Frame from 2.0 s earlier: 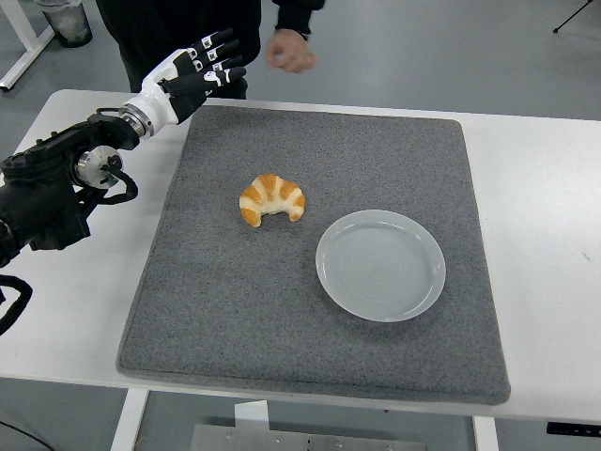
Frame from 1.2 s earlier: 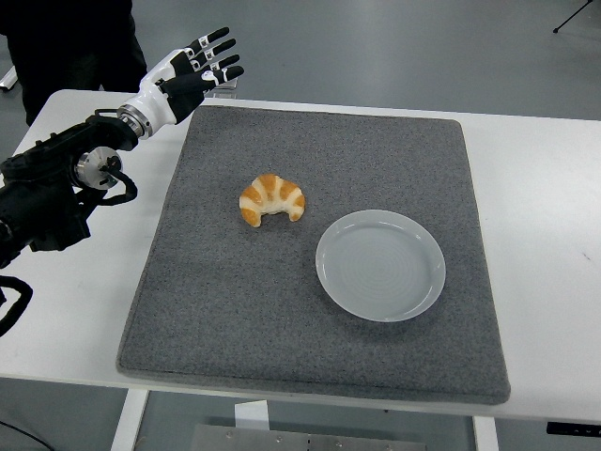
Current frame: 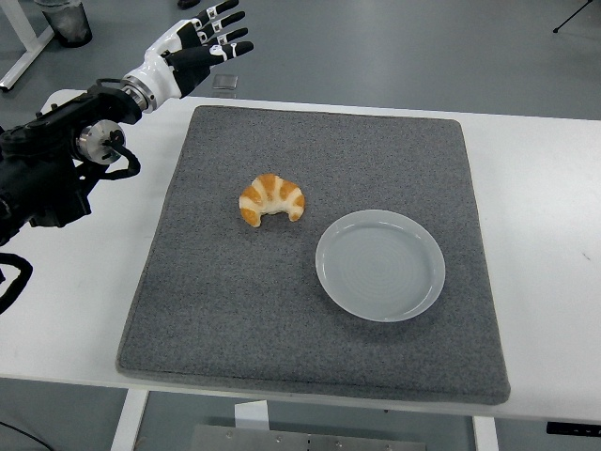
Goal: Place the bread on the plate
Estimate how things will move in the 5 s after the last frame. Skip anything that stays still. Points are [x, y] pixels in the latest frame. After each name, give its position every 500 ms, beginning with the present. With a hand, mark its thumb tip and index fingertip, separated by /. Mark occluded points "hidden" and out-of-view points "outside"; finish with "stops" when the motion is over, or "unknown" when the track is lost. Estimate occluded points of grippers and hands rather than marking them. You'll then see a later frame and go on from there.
croissant bread: [272, 197] [272, 197] [272, 197] [272, 197] [272, 197] [272, 197] [270, 191] [269, 181] [257, 118] [282, 74] [375, 122]
black and white robot hand: [253, 45]/[238, 2] [273, 22]/[262, 0] [288, 105]/[301, 39] [267, 198]/[298, 129] [264, 213]/[289, 149] [273, 215]/[294, 152] [277, 203]/[290, 174] [276, 190]/[288, 165] [264, 126]/[275, 98] [289, 85]/[304, 54] [379, 138]/[402, 108]

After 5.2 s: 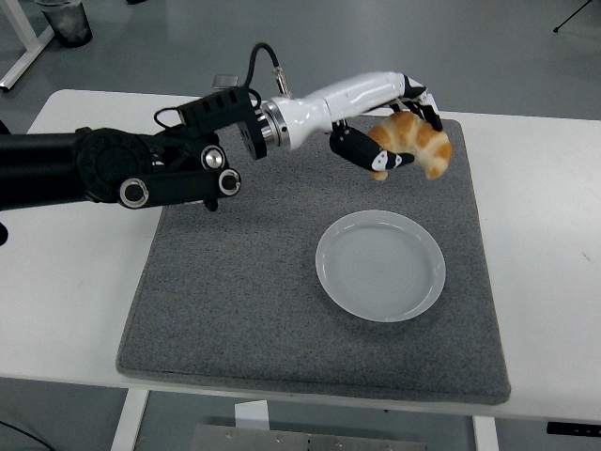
croissant bread: [410, 141] [397, 223] [388, 236] [380, 244] stops
black and white robot hand: [413, 158]/[440, 129] [399, 238]/[423, 218] [393, 249]/[415, 229] [385, 259]/[408, 234] [380, 267]/[410, 222] [380, 260]/[415, 183] [357, 142]/[366, 64] [301, 76]/[298, 17] [260, 48]/[251, 3] [236, 56]/[232, 9] [206, 63]/[212, 12]

